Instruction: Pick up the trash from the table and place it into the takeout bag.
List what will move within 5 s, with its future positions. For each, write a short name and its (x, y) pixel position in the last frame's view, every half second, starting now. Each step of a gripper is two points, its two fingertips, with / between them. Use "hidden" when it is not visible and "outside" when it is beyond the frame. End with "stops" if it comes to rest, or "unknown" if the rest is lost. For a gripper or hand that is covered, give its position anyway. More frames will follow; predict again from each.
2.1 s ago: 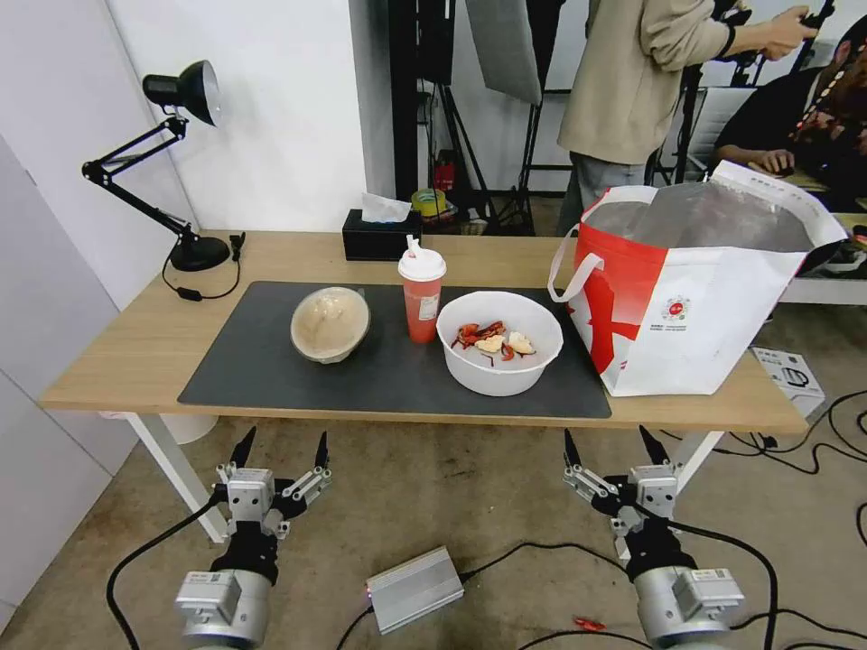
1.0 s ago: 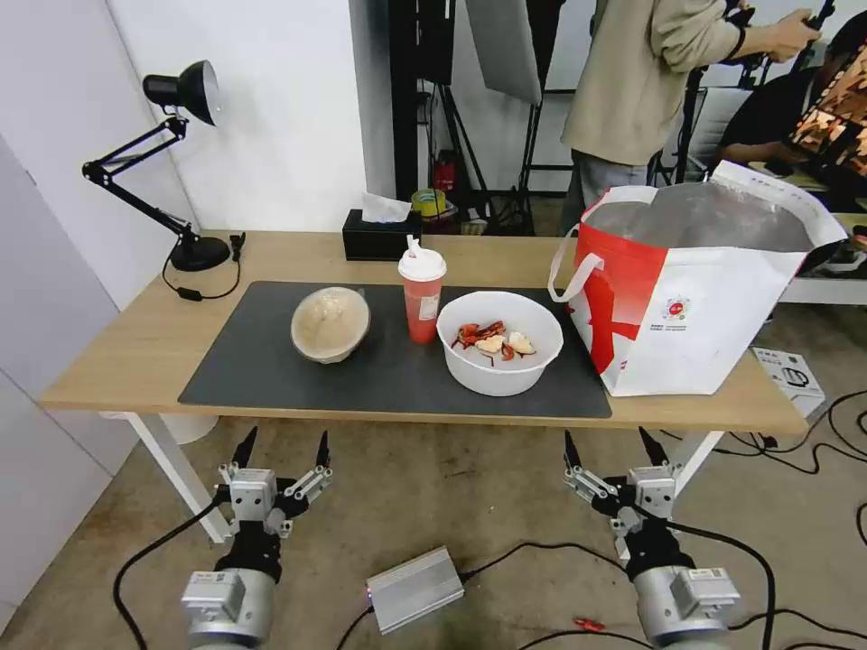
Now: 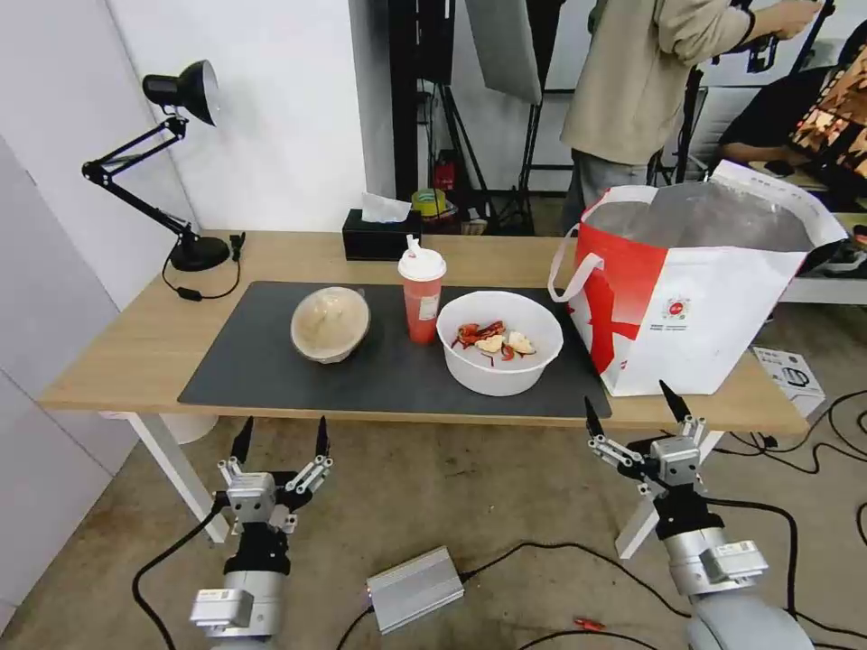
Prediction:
robot's left gripper: (249, 422)/(324, 420) (242, 416)/(320, 416) (253, 423)/(327, 425) (260, 429)/(332, 431) (267, 430)/(337, 433) (272, 429)/(340, 431) (275, 431)/(342, 434) (277, 431)/(344, 434) stops
robot's right gripper: (662, 384)/(587, 400) (633, 365)/(559, 391) (596, 335)/(534, 376) (540, 340)/(497, 391) (514, 335)/(483, 384) (499, 334)/(471, 380) (492, 342)/(465, 385) (493, 341)/(466, 384) (498, 344)/(471, 386) (494, 349)/(469, 389) (484, 359)/(473, 376)

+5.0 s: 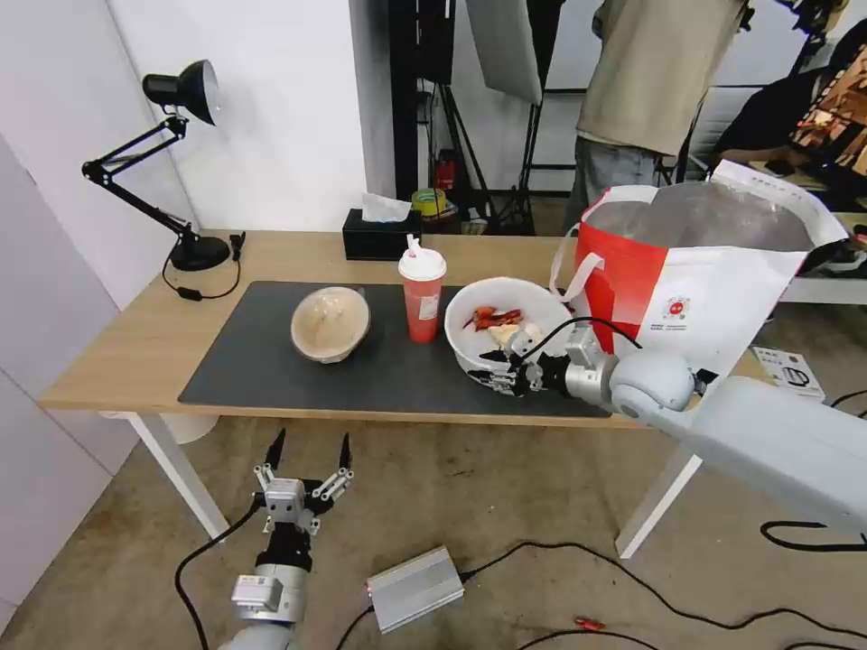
white plastic bowl with food scraps: (507, 330) (505, 317) (508, 318) (512, 321) (515, 324) (519, 326) (533, 318) (563, 290) (597, 239) (649, 180) (691, 144)
robot's right gripper: (484, 359)/(473, 376) (482, 367)/(482, 367) (480, 363)/(480, 364) (485, 357)/(485, 358) (490, 354)/(490, 354) (484, 366)/(484, 366) (489, 369)/(489, 370) (519, 351)/(519, 352) (550, 293)/(550, 294) (594, 234)/(594, 235) (632, 190)/(631, 190)

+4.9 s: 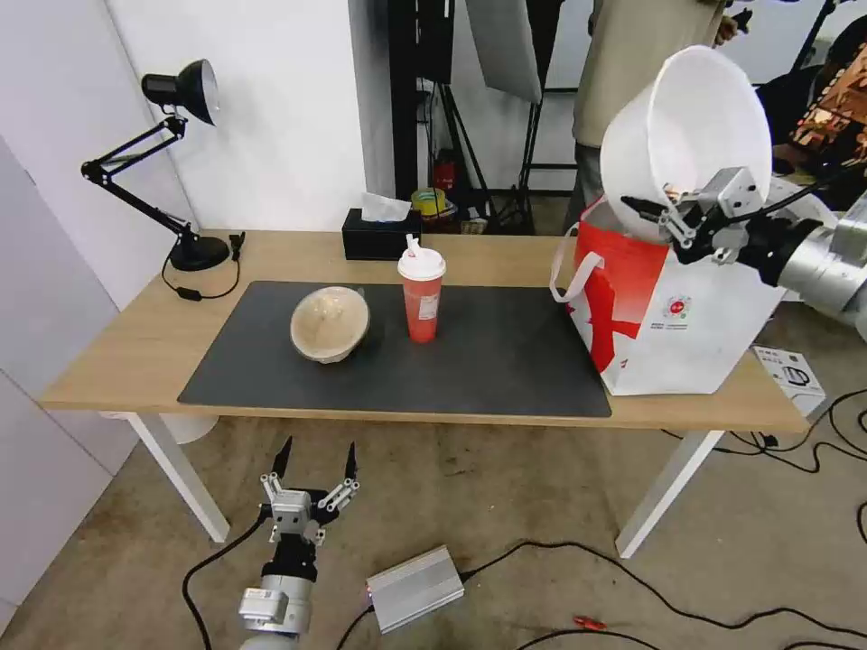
white plastic bowl with food scraps: (685, 146) (713, 135) (740, 124) (752, 133) (736, 148) (715, 158) (708, 171) (707, 177) (712, 168) (698, 195) (677, 238)
robot's left gripper: (289, 442)/(354, 447) (292, 443)/(356, 448) (294, 443)/(357, 448) (298, 442)/(362, 448) (301, 444)/(364, 449) (301, 446)/(364, 452) (305, 446)/(367, 452) stops
robot's right gripper: (627, 196)/(627, 197) (656, 163)/(655, 163) (680, 160)/(680, 160) (685, 174)/(685, 174) (672, 184)/(671, 184) (656, 191)/(655, 191) (652, 203)/(652, 203) (650, 210)/(650, 210) (654, 199)/(654, 199) (656, 201)/(649, 207) (666, 194)/(634, 225)

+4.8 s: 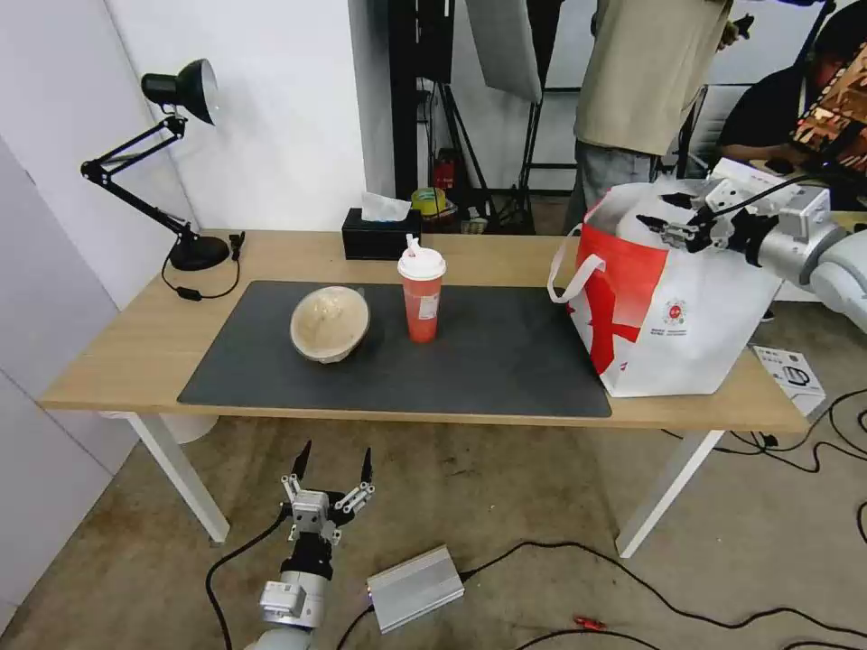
robot's left gripper: (309, 446)/(370, 452) (309, 445)/(370, 451) (309, 444)/(371, 450) (304, 445)/(367, 452) (299, 444)/(363, 450) (284, 443)/(350, 448) (277, 439)/(346, 444) (279, 434)/(348, 439) (277, 425)/(347, 432) (264, 408)/(336, 414) (261, 408)/(334, 414)
robot's right gripper: (662, 196)/(641, 217) (672, 191)/(632, 231) (671, 187)/(630, 228) (683, 174)/(636, 219) (695, 149)/(634, 201) (684, 113)/(612, 166) (664, 162)/(592, 204) (675, 207)/(599, 244) (668, 264)/(591, 297) (656, 323)/(582, 351) (661, 362)/(588, 388)

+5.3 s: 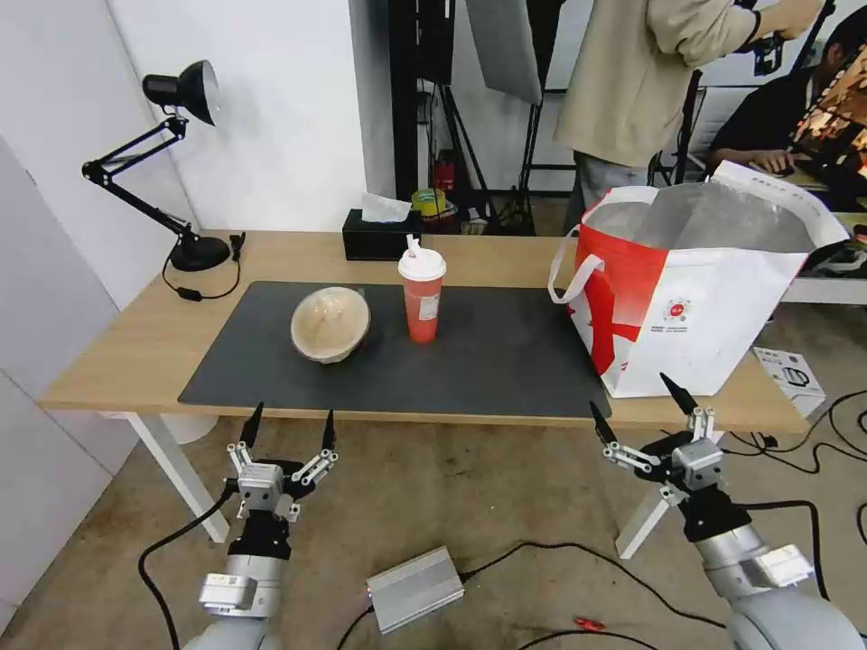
robot's left gripper: (260, 408)/(333, 415) (261, 410)/(334, 416) (264, 414)/(335, 421) (268, 415)/(338, 422) (269, 423)/(338, 429) (274, 429)/(341, 434) (268, 424)/(337, 429) stops
robot's right gripper: (665, 379)/(594, 407) (666, 385)/(596, 412) (655, 370)/(585, 400) (600, 352)/(538, 385) (552, 339)/(498, 368) (539, 299)/(489, 324) (516, 289)/(469, 309) (491, 295)/(445, 315) (476, 304)/(432, 328) (468, 305)/(425, 332) (465, 301)/(424, 331)

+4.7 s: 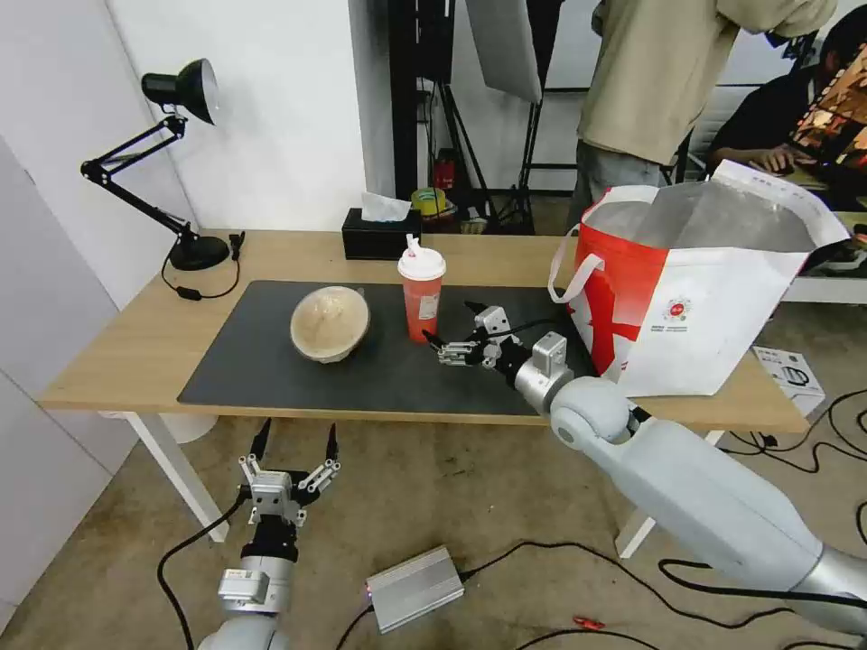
robot's right gripper: (467, 303)/(425, 332) (464, 298)/(423, 330) (460, 293)/(422, 329) (451, 290)/(413, 328) (439, 290)/(401, 325) (447, 285)/(408, 318) (453, 283)/(415, 315) (451, 286)/(413, 317) (447, 288)/(409, 318) (449, 288)/(412, 317) (445, 284)/(407, 311)

